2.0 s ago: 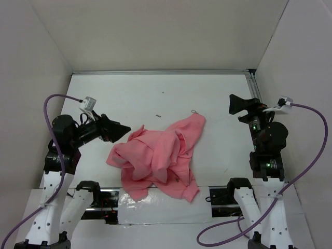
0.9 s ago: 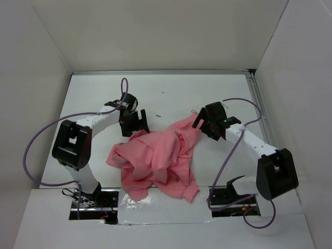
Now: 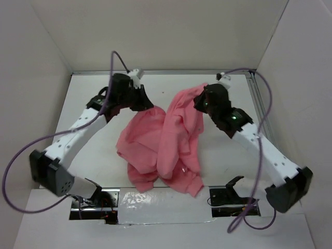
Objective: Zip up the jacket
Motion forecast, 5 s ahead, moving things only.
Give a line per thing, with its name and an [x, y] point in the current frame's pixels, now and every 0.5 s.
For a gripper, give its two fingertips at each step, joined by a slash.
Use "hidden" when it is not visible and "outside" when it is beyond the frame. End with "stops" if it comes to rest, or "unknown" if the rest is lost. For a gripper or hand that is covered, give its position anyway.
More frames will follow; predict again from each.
pink jacket: [165, 142] [193, 103] [175, 142] [175, 142] [175, 142] [176, 141] [185, 112] [206, 93] [178, 122] [169, 131] [170, 130]
robot's left gripper: [152, 105]/[152, 105] [137, 62]/[137, 62] [120, 130]/[121, 130] [116, 114]/[131, 108] [137, 113]/[151, 113] [142, 110]/[142, 110] [134, 63]/[134, 63] [77, 50]/[77, 50] [136, 43]/[136, 43] [138, 87]/[152, 84] [154, 116]/[169, 117]
robot's right gripper: [196, 99]/[196, 99] [242, 57]/[242, 57] [224, 124]/[235, 132] [212, 113]/[228, 121] [196, 105]/[212, 108] [203, 108]/[203, 108] [230, 68]/[230, 68] [311, 42]/[311, 42] [235, 49]/[235, 49] [186, 81]/[202, 83] [193, 113]/[210, 118]

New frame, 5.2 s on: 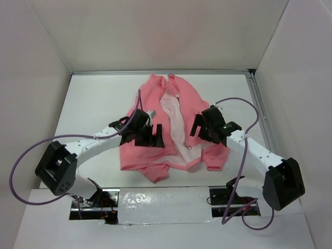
pink jacket: [170, 130] [171, 125] [169, 109] [168, 110] [169, 111] [169, 113] [170, 115] [174, 124] [173, 129] [174, 124] [173, 117]
robot's left gripper: [149, 145]/[164, 145] [143, 143]/[158, 139] [124, 127]/[137, 120] [130, 128]/[145, 124] [146, 128]/[160, 126] [155, 137]/[156, 137] [154, 118]/[154, 118] [164, 172]/[166, 172] [158, 174]/[175, 178] [157, 159]/[172, 159] [147, 136]/[161, 132]
robot's right gripper: [191, 133]/[207, 139] [203, 130]/[203, 130] [203, 112]/[211, 116] [196, 114]/[210, 119] [184, 112]/[196, 114] [184, 120]/[197, 122] [186, 123]/[198, 125] [184, 121]/[196, 124] [185, 114]/[198, 118] [182, 135]/[198, 139] [178, 112]/[194, 116]

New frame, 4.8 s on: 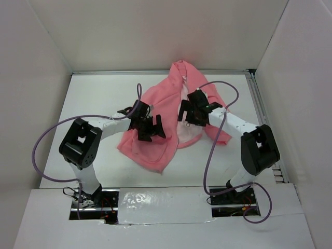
robot's left gripper: [151, 140]/[164, 136] [141, 135]/[155, 133] [142, 137]/[155, 135] [143, 140]/[157, 138] [144, 141]/[158, 139] [144, 142]/[158, 140] [144, 142]/[158, 140] [145, 142]/[159, 140] [145, 143]/[159, 141] [147, 143]/[161, 142] [150, 139]/[165, 138]
robot's right gripper: [180, 120]/[195, 124] [184, 112]/[198, 116] [192, 115]/[196, 116] [197, 106]/[198, 106] [204, 105]/[206, 105] [197, 112]/[204, 113] [193, 109]/[197, 110] [191, 111]/[191, 111] [171, 162]/[183, 157] [177, 148]/[190, 147] [176, 152]/[187, 151]

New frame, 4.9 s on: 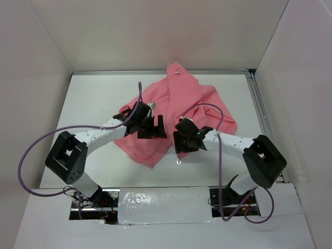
robot's left gripper: [151, 138]/[166, 137] [146, 145]/[160, 144] [144, 145]/[159, 144] [144, 146]/[159, 145] [144, 147]/[158, 146] [144, 146]/[159, 145] [147, 142]/[161, 143] [157, 134]/[169, 138] [165, 130]/[172, 136] [172, 136]/[172, 137] [174, 137]/[174, 137]
robot's right gripper: [176, 152]/[187, 150] [176, 148]/[182, 147] [173, 152]/[181, 151] [172, 156]/[180, 155] [173, 152]/[183, 151] [174, 147]/[174, 147] [172, 131]/[172, 131] [172, 121]/[172, 121] [170, 120]/[170, 120] stops

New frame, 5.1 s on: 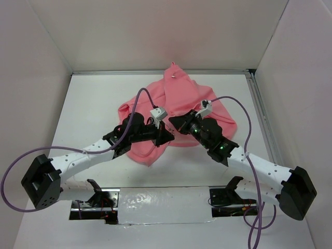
robot's left gripper: [175, 138]/[175, 138] [175, 157]/[178, 162] [155, 137]/[165, 142] [159, 120]/[164, 121] [167, 118]/[172, 119] [174, 117]/[174, 117] [178, 114]/[178, 114] [181, 116]/[181, 116] [182, 117]/[182, 117] [183, 118]/[183, 118] [172, 118]/[181, 127]
robot's right gripper: [170, 118]/[170, 118] [174, 115]/[174, 115] [175, 115]/[175, 115] [173, 118]/[173, 118] [170, 121]/[170, 121] [174, 123]/[176, 124] [169, 140]/[179, 138] [177, 130]/[189, 129] [171, 124]/[179, 122] [173, 124]/[173, 124] [175, 124]/[175, 124]

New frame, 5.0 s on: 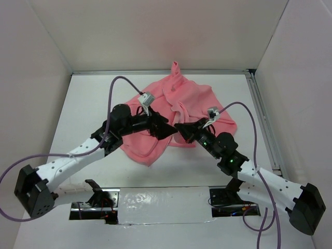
robot's left gripper: [169, 120]/[178, 129] [164, 132]/[171, 141] [171, 131]/[174, 136] [171, 143]/[171, 143] [173, 136]/[173, 136] [172, 126]/[172, 126] [173, 143]/[173, 143] [172, 124]/[172, 124] [170, 128]/[170, 128] [179, 147]/[179, 147] [165, 158]/[173, 163]
robot's right gripper: [175, 124]/[175, 124] [174, 120]/[174, 120] [172, 123]/[172, 123] [171, 127]/[171, 127] [172, 124]/[172, 124] [171, 118]/[171, 118] [170, 125]/[170, 125] [171, 119]/[171, 119] [172, 117]/[172, 117] [176, 128]/[176, 128] [182, 111]/[182, 111]

